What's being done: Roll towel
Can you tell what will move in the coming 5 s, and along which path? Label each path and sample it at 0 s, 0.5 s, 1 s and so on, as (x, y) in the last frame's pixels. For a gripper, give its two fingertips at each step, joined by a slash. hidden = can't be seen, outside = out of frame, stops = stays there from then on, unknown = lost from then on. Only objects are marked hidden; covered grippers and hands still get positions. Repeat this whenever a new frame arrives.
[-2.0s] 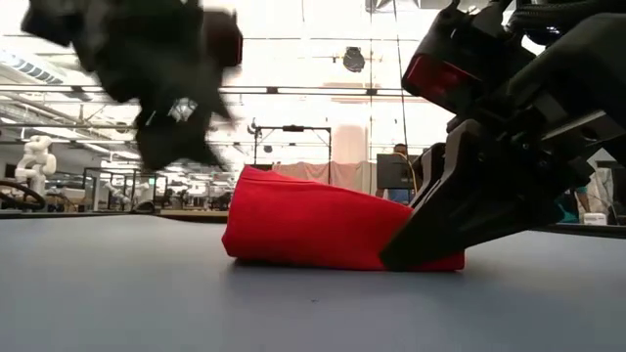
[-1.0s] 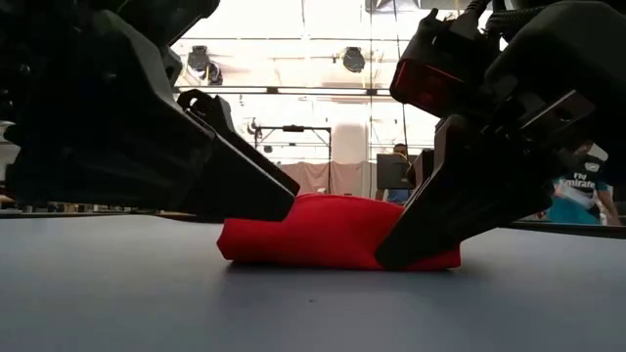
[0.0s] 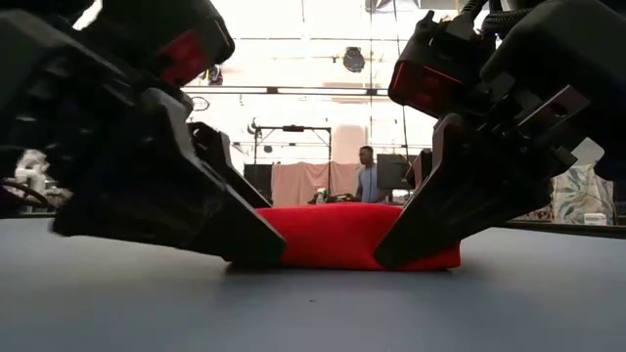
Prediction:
red cloth towel: (338, 237) (342, 233) (345, 231) (347, 228) (339, 233) (332, 237) (319, 234) (316, 234) (316, 234) (314, 236) (303, 237)
robot's left gripper: (287, 229)/(283, 249) (300, 275)/(302, 277) (296, 284)/(298, 283) (285, 279)/(287, 277) (283, 283)/(284, 279) (269, 297)/(270, 294) (265, 253)/(261, 217) (270, 90)/outside (264, 202)/(238, 183) (276, 217)/(277, 212) (221, 282)/(221, 282)
robot's right gripper: (399, 323)/(395, 318) (400, 317)/(394, 311) (442, 250)/(410, 224) (448, 224)/(401, 200) (392, 278)/(369, 248) (385, 293)/(367, 271) (385, 300)/(378, 298) (392, 293)/(390, 296) (368, 277)/(368, 281) (362, 276)/(364, 281) (370, 256)/(369, 268)

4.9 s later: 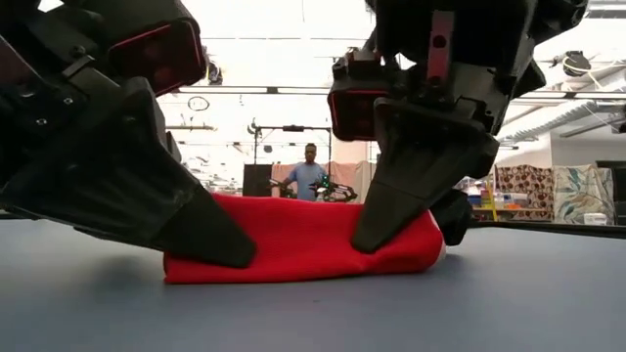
red cloth towel: (301, 238) (310, 233) (313, 232) (305, 235) (296, 241) (291, 244) (297, 233) (298, 231) (301, 239) (302, 236) (301, 229)
robot's left gripper: (227, 277)/(226, 276) (220, 300)/(220, 299) (226, 293)/(226, 291) (227, 292)/(228, 290) (224, 293)/(224, 292) (207, 302)/(195, 285) (215, 127)/(167, 52) (315, 119)/(307, 85) (280, 186)/(254, 218) (256, 240)/(233, 291) (253, 149)/(228, 169)
robot's right gripper: (357, 268)/(359, 276) (429, 169)/(387, 178) (433, 253)/(389, 227) (394, 264)/(368, 241) (379, 286)/(370, 281) (390, 292)/(389, 292) (394, 291)/(393, 292) (389, 288)/(389, 289) (388, 288)/(388, 289) (384, 286)/(384, 287) (382, 286)/(382, 287)

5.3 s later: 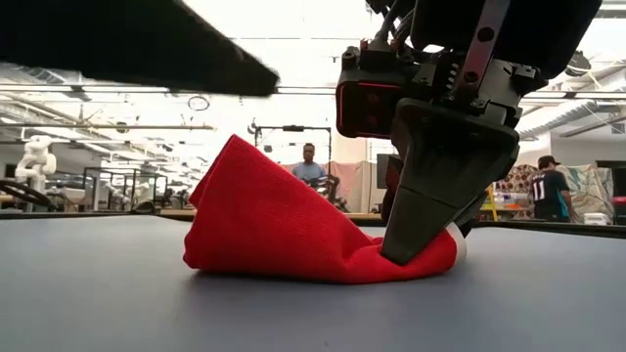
red cloth towel: (301, 228) (303, 233) (307, 242) (312, 251) (303, 252) (281, 249) (265, 247) (262, 249) (260, 249) stops
robot's left gripper: (280, 93)/(238, 84) (297, 134)/(281, 143) (285, 232)/(273, 284) (268, 268)/(271, 314) (248, 299)/(248, 302) (197, 289)/(197, 290) (179, 307)/(180, 307) (180, 298)/(178, 301) (165, 130)/(102, 98) (184, 217)/(115, 282) (184, 281)/(170, 308)
robot's right gripper: (382, 286)/(381, 287) (382, 286)/(382, 287) (384, 287)/(384, 289) (391, 288)/(390, 291) (460, 231)/(424, 234) (421, 168)/(377, 169) (373, 267)/(346, 243) (366, 311)/(360, 306) (391, 324)/(390, 325) (371, 310)/(371, 312) (369, 302)/(368, 305)

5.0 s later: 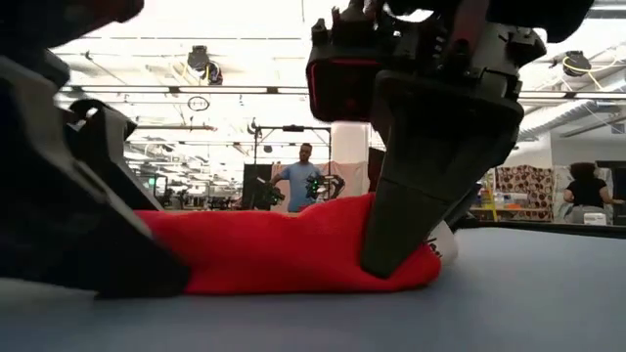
red cloth towel: (256, 248) (263, 237) (246, 240) (244, 242) (236, 240) (227, 239) (231, 240) (255, 243) (280, 247) (282, 258) (285, 248)
robot's left gripper: (182, 283)/(171, 305) (152, 288)/(149, 291) (137, 281)/(131, 283) (148, 284)/(143, 286) (151, 280)/(141, 283) (195, 100)/(127, 35) (222, 191)/(199, 214) (229, 266)/(228, 269) (229, 313)/(227, 316) (234, 328)/(232, 331) (267, 197)/(266, 194)
robot's right gripper: (367, 295)/(366, 299) (414, 175)/(375, 173) (365, 200)/(333, 174) (330, 282)/(311, 247) (330, 288)/(328, 284) (340, 307)/(340, 307) (345, 316)/(345, 316) (361, 302)/(356, 295) (398, 113)/(364, 113) (370, 298)/(351, 250) (362, 310)/(358, 278)

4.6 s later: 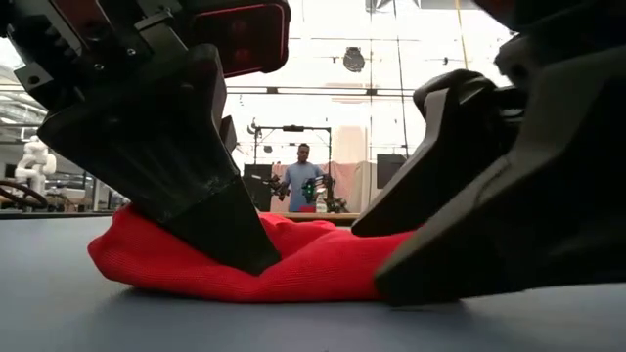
red cloth towel: (281, 260) (286, 245) (282, 243) (282, 245) (290, 243) (301, 240) (297, 244) (266, 243) (262, 245) (261, 246) (267, 245)
robot's left gripper: (235, 327)/(233, 330) (270, 153)/(270, 142) (223, 172)/(174, 205) (245, 239)/(208, 276) (218, 279)/(216, 281) (207, 289)/(203, 291) (207, 290)/(203, 293) (176, 186)/(113, 170) (201, 187)/(124, 235) (208, 237)/(167, 285) (197, 276)/(194, 279)
robot's right gripper: (366, 303)/(351, 256) (361, 307)/(359, 281) (361, 297)/(360, 287) (359, 298)/(358, 288) (426, 201)/(402, 178) (391, 252)/(383, 209) (342, 289)/(344, 277) (327, 295)/(328, 293) (316, 283)/(317, 283) (316, 286)/(317, 286) (371, 171)/(353, 169)

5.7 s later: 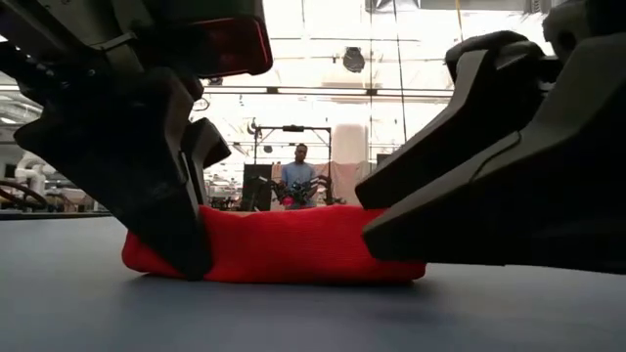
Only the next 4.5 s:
red cloth towel: (274, 244) (273, 246) (268, 245) (268, 241) (271, 242) (287, 246) (319, 249) (327, 252) stops
robot's left gripper: (198, 283)/(193, 284) (203, 282)/(199, 283) (210, 269)/(194, 276) (229, 86)/(191, 82) (211, 223)/(177, 270) (228, 269)/(226, 272) (235, 290)/(231, 291) (241, 295)/(237, 294) (248, 295)/(244, 295) (262, 140)/(246, 129)
robot's right gripper: (354, 267)/(350, 224) (326, 305)/(329, 269) (334, 316)/(337, 303) (329, 284)/(331, 282) (321, 283)/(324, 283) (355, 290)/(348, 283) (444, 169)/(418, 158) (409, 244)/(390, 208) (371, 308)/(371, 298) (386, 297)/(386, 295)

